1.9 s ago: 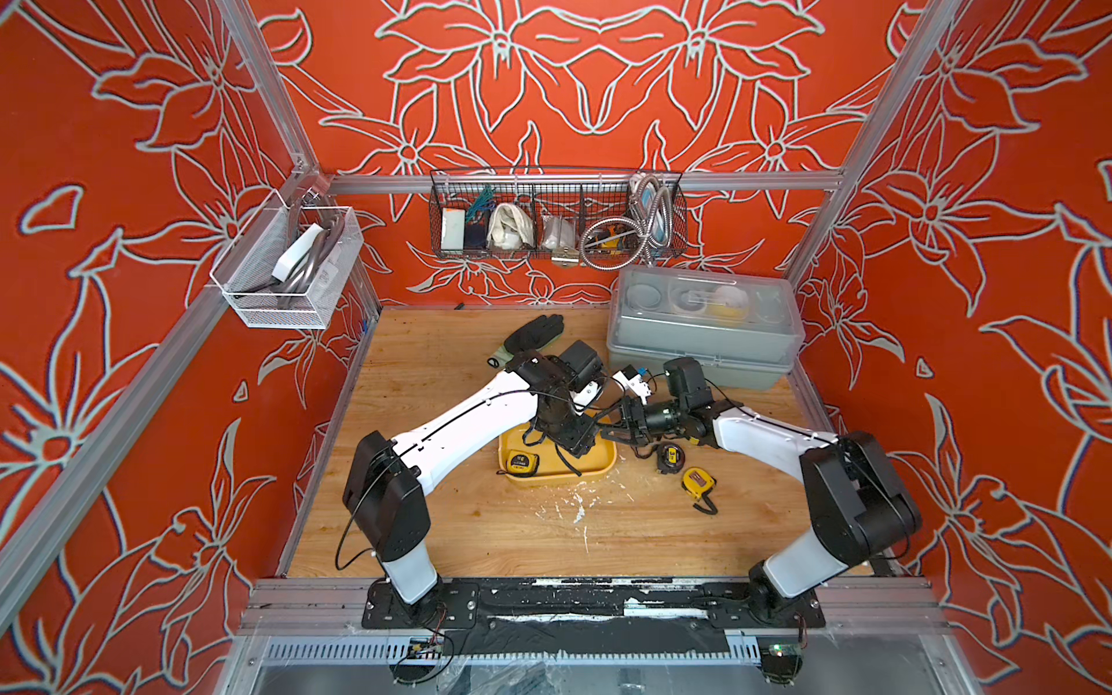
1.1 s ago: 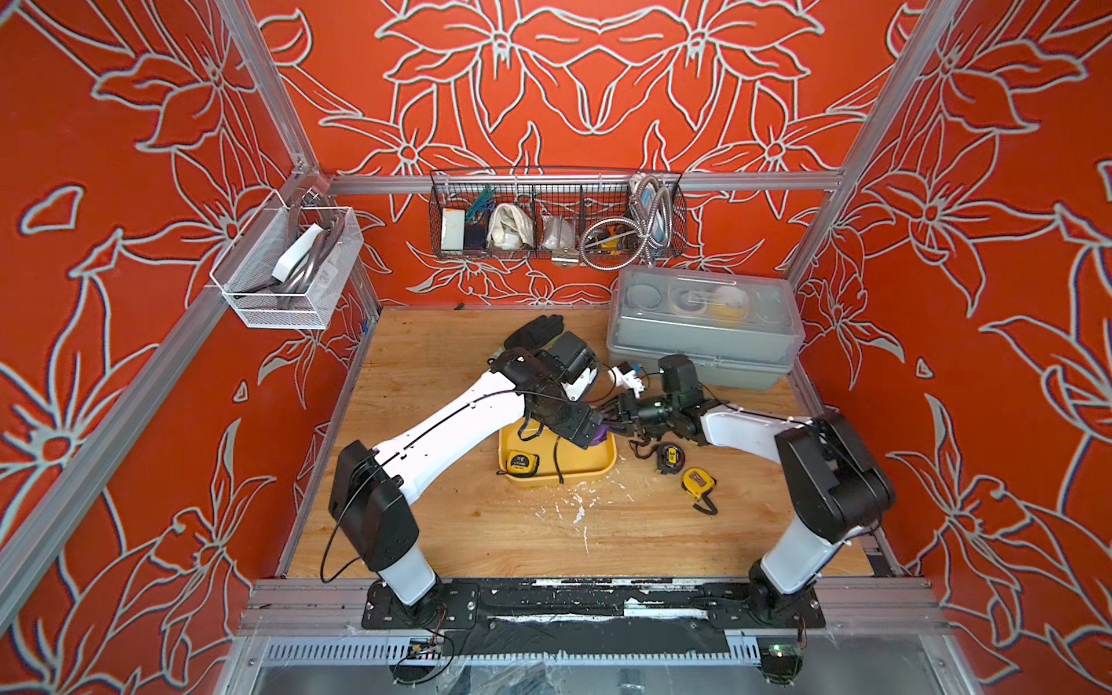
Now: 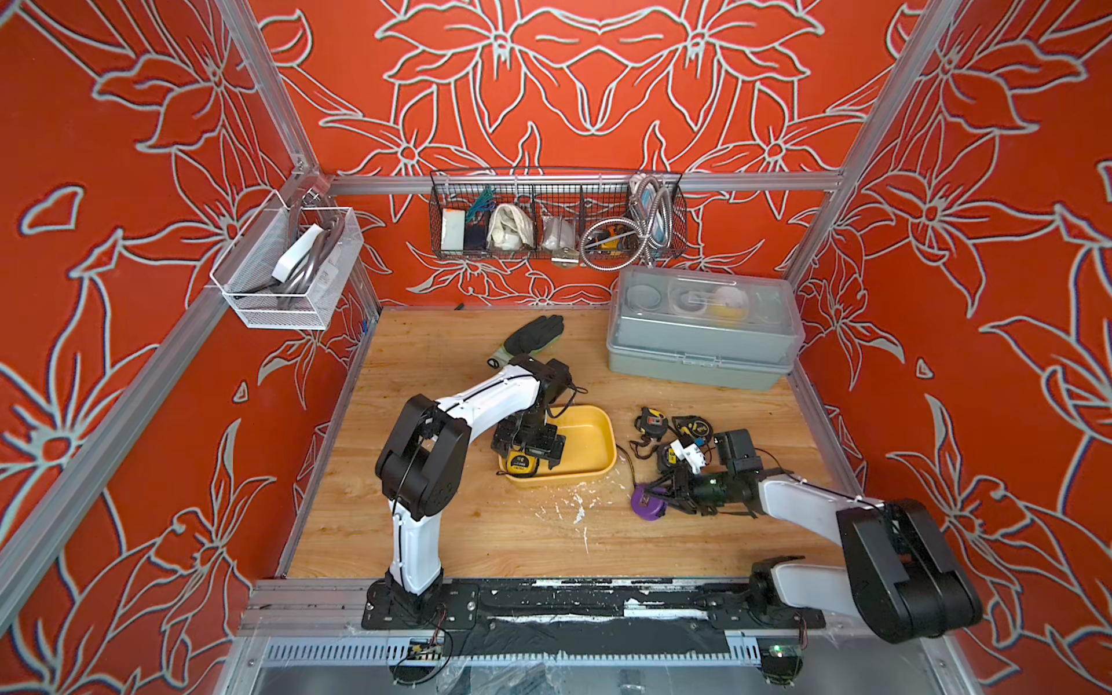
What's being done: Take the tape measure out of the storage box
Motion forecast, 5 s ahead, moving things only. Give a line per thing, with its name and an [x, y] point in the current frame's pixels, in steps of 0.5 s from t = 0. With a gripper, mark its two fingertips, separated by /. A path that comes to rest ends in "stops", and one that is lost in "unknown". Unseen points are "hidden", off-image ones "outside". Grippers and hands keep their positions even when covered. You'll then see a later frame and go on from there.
yellow and black tape measure: [520, 462] [513, 464] [528, 460] [538, 454] [544, 451] [546, 448] [548, 443] [551, 441] [551, 443] [552, 440] hidden
robot's left gripper: [506, 457]/[549, 467] [500, 467]/[540, 479] [516, 469]/[547, 477] [522, 453]/[563, 463] [535, 458]/[558, 463] [540, 442]/[559, 448] [532, 434]/[572, 448] [543, 435]/[573, 445] [545, 438]/[568, 446] [546, 437]/[569, 444] [568, 432]/[591, 444]
robot's right gripper: [648, 492]/[654, 497] [647, 440]/[670, 448] [647, 446]/[672, 454] [646, 449]/[672, 456] [646, 449]/[672, 456] [636, 445]/[657, 456] [631, 433]/[652, 442] [632, 433]/[654, 442] [630, 436]/[653, 446] [624, 435]/[643, 448] [606, 429]/[618, 441]

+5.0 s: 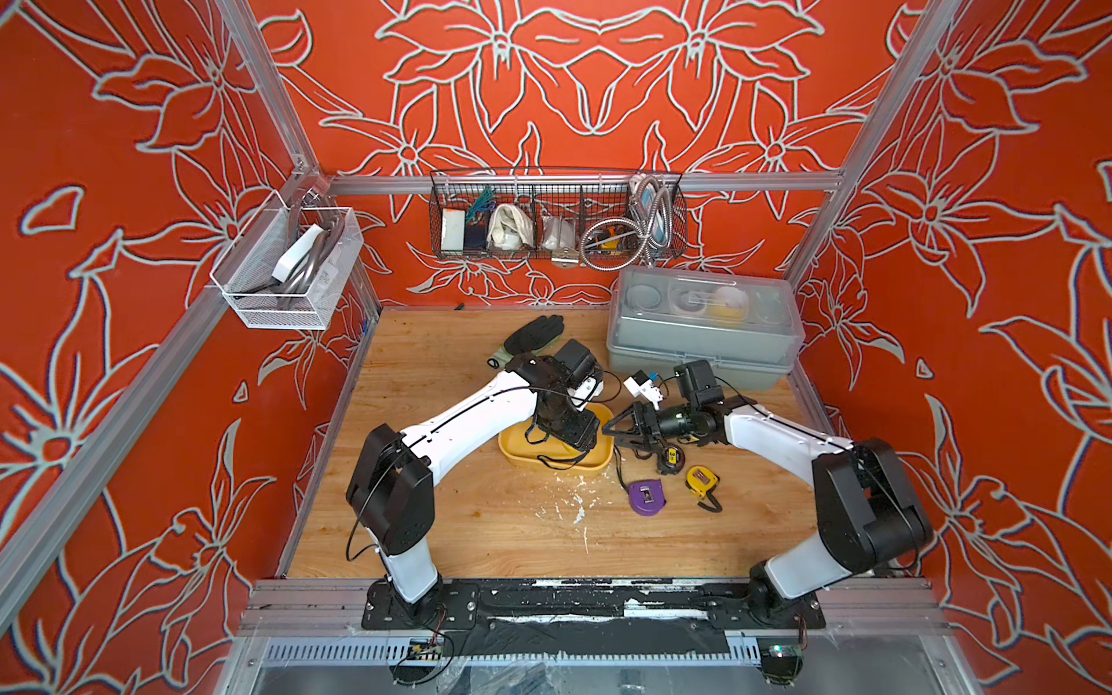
yellow and black tape measure: hidden hidden hidden hidden [608, 442] [702, 432] [747, 452] [742, 460] stops
robot's left gripper: [569, 432]/[592, 444] [585, 441]/[606, 455] [584, 439]/[606, 455] [582, 440]/[603, 456] [567, 403]/[607, 424] [552, 434]/[588, 451] [539, 454]/[578, 469] [531, 442]/[572, 448] [487, 385]/[532, 379] [415, 409]/[459, 401] [423, 431]/[464, 425]
robot's right gripper: [605, 431]/[616, 442] [590, 433]/[597, 444] [588, 442]/[593, 450] [586, 446]/[589, 449] [602, 432]/[605, 437] [706, 425]/[709, 433] [751, 446]/[755, 456] [745, 435]/[761, 469] [747, 414]/[776, 444] [738, 404]/[783, 417] [706, 414]/[750, 413]

